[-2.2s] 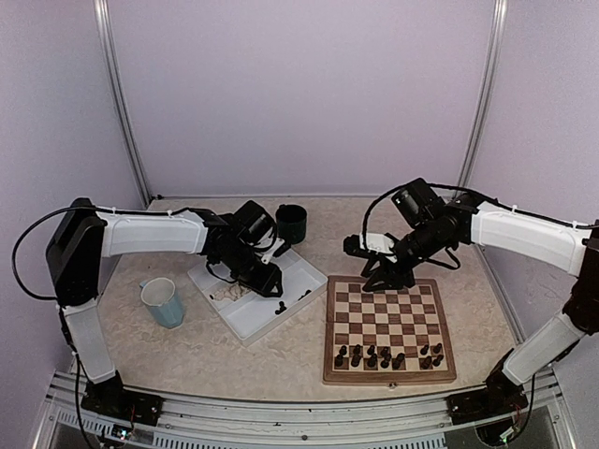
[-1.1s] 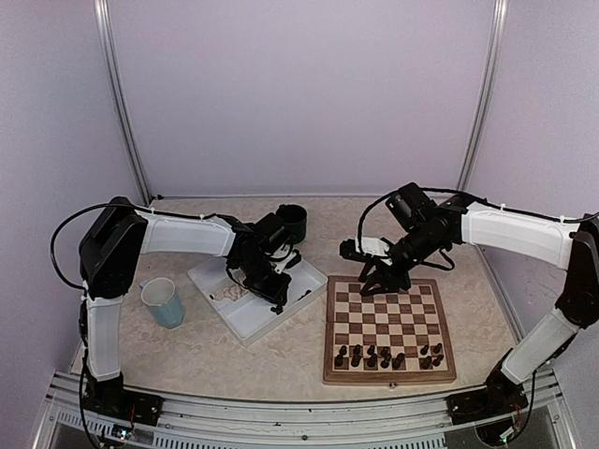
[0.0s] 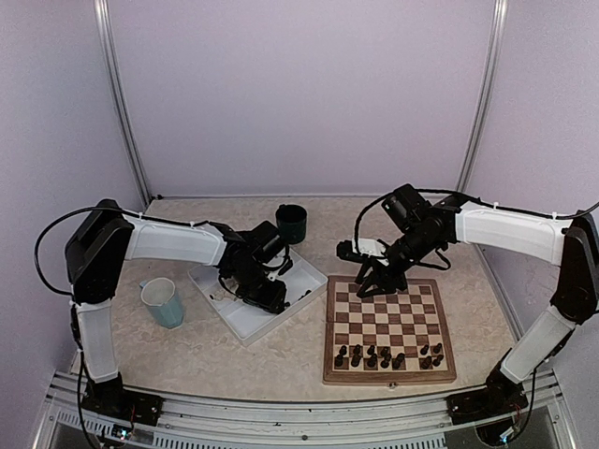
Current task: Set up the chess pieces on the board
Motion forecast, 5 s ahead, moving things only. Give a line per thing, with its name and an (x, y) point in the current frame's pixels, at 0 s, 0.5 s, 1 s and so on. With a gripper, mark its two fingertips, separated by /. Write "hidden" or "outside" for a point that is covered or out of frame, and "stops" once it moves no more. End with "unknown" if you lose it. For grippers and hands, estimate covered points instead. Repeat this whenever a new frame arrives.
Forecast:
black pawn: (285, 305) (280, 298) (276, 286) (279, 276) (287, 267) (292, 264) (294, 266) (296, 267) (310, 265) (339, 288) (348, 321)
robot's left gripper: (269, 308)/(282, 312) (272, 306)/(276, 308) (268, 288)/(272, 290) (278, 275)/(281, 277) (280, 272)/(283, 274) (290, 265)/(293, 267) (290, 266)/(295, 271) (290, 267)/(295, 271) (300, 265)/(303, 268) (343, 294)/(346, 298) (345, 324)/(347, 329)
robot's right gripper: (360, 295)/(359, 283) (356, 293)/(355, 281) (332, 266)/(333, 256) (307, 256)/(307, 255) (303, 255)/(302, 256) (294, 263)/(292, 264) (296, 268)/(295, 269) (297, 269)/(296, 269) (314, 257)/(311, 259) (368, 234)/(369, 232) (378, 247)/(379, 242)

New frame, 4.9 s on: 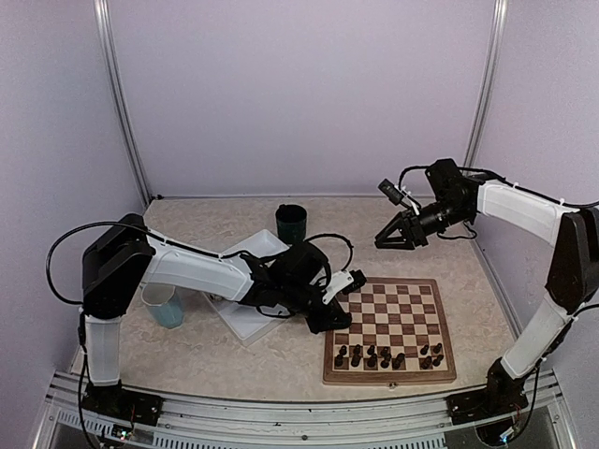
black pawn: (348, 319) (346, 325) (346, 326) (346, 326) (346, 326) (346, 326) (360, 327) (386, 328) (411, 345) (413, 349) (413, 351)
robot's left gripper: (346, 321)/(349, 325) (344, 322)/(349, 331) (337, 289)/(344, 302) (270, 201)/(284, 210) (264, 213)/(279, 222) (265, 216)/(280, 225) (267, 218)/(282, 227) (269, 220)/(283, 230) (267, 227)/(281, 238) stops
robot's right gripper: (377, 245)/(378, 240) (379, 249)/(380, 244) (379, 258)/(380, 252) (346, 304)/(345, 293) (343, 319)/(341, 308) (344, 324)/(342, 315) (346, 327)/(345, 324) (375, 321)/(375, 318) (412, 345)/(411, 342) (414, 348)/(413, 344) (413, 350)/(412, 346)

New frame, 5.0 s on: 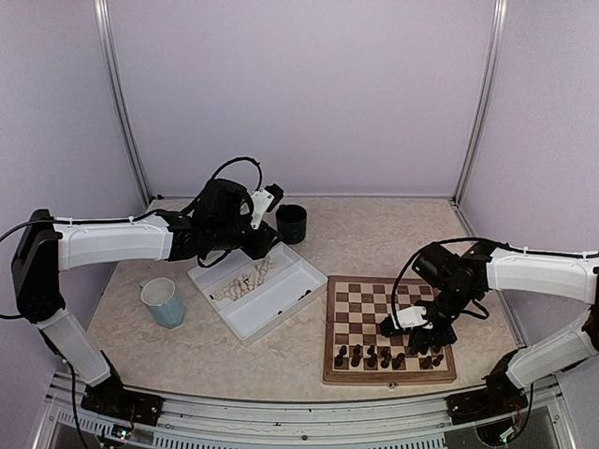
black pawn: (280, 312) (280, 312) (280, 312) (280, 311) (281, 309) (287, 292) (288, 294) (285, 295) (283, 297) (282, 290) (301, 266)
robot's left gripper: (267, 227)/(281, 238) (269, 231)/(283, 242) (266, 243)/(280, 253) (266, 295)/(278, 304) (281, 301)/(291, 310) (283, 277)/(293, 282) (287, 286)/(297, 292) (278, 294)/(286, 302) (276, 299)/(280, 303) (275, 294)/(278, 296) (304, 258)/(307, 261)
robot's right gripper: (413, 351)/(412, 346) (413, 353)/(409, 344) (404, 312)/(401, 300) (390, 290)/(390, 279) (386, 286)/(386, 276) (384, 286)/(385, 276) (384, 287)/(384, 277) (384, 287)/(385, 277) (383, 287)/(384, 277) (370, 237)/(373, 226) (342, 226)/(344, 222)

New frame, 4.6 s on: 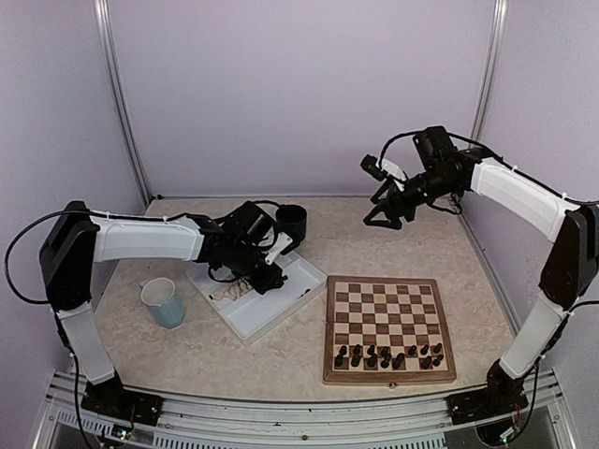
black pawn: (284, 279) (307, 262) (324, 249) (324, 249) (324, 249) (327, 253) (365, 283) (398, 319) (401, 340) (397, 346) (399, 350)
robot's left gripper: (278, 282)/(281, 285) (309, 257)/(313, 261) (317, 253)/(321, 257) (320, 253)/(324, 256) (318, 251)/(322, 254) (311, 247)/(324, 256) (274, 228)/(289, 240) (244, 232)/(259, 244) (245, 238)/(260, 250) (246, 241)/(261, 255) (246, 242)/(261, 255)
robot's right gripper: (366, 222)/(374, 203) (337, 232)/(338, 229) (326, 245)/(325, 245) (324, 246)/(323, 247) (324, 246)/(323, 247) (324, 249)/(324, 249) (370, 275)/(370, 273) (406, 318)/(405, 315) (401, 341)/(400, 338) (398, 346)/(398, 343) (399, 348)/(398, 345)

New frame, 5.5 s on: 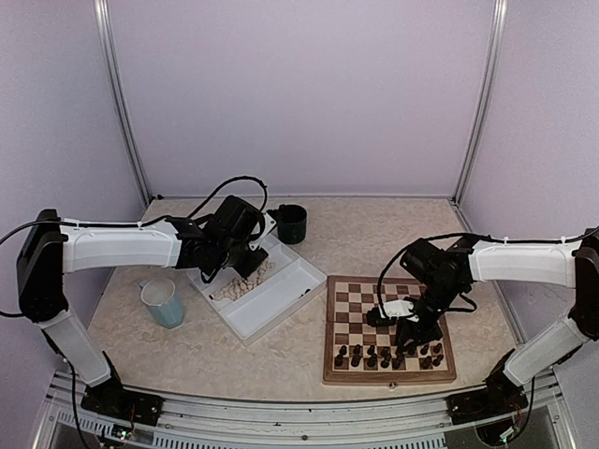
black bishop: (304, 294) (304, 294) (304, 294) (304, 294) (306, 294) (304, 290) (301, 286) (297, 278) (290, 256) (285, 239) hidden
robot's left gripper: (247, 244)/(261, 258) (249, 246)/(263, 260) (260, 251)/(275, 264) (252, 300)/(263, 310) (266, 314)/(276, 323) (294, 288)/(305, 297) (303, 277)/(312, 282) (302, 277)/(306, 279) (292, 270)/(296, 271) (288, 228)/(293, 228) (287, 223)/(291, 221)
robot's right gripper: (399, 351)/(397, 345) (398, 350)/(395, 340) (397, 309)/(395, 297) (379, 287)/(379, 277) (372, 279)/(373, 270) (371, 282)/(371, 273) (370, 280)/(370, 271) (370, 279)/(370, 271) (363, 254)/(364, 244) (346, 201)/(352, 187) (292, 238)/(292, 220)

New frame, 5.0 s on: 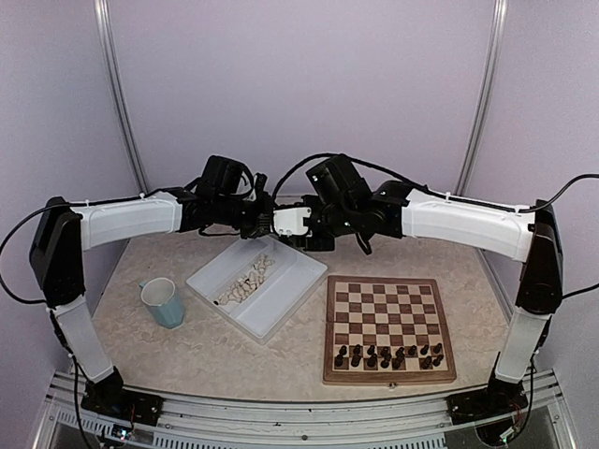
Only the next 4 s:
robot's left gripper: (287, 223)/(291, 221) (288, 226)/(291, 223) (291, 222)/(293, 219) (297, 219)/(299, 215) (286, 220)/(291, 209) (263, 216)/(269, 205) (268, 262)/(277, 261) (290, 277)/(301, 278) (293, 284)/(303, 286)
robot's right gripper: (292, 238)/(292, 220) (293, 245)/(291, 232) (291, 244)/(290, 235) (286, 233)/(286, 233) (281, 222)/(281, 222) (286, 228)/(286, 228) (313, 249)/(314, 245) (339, 248)/(341, 242) (340, 252)/(342, 245)

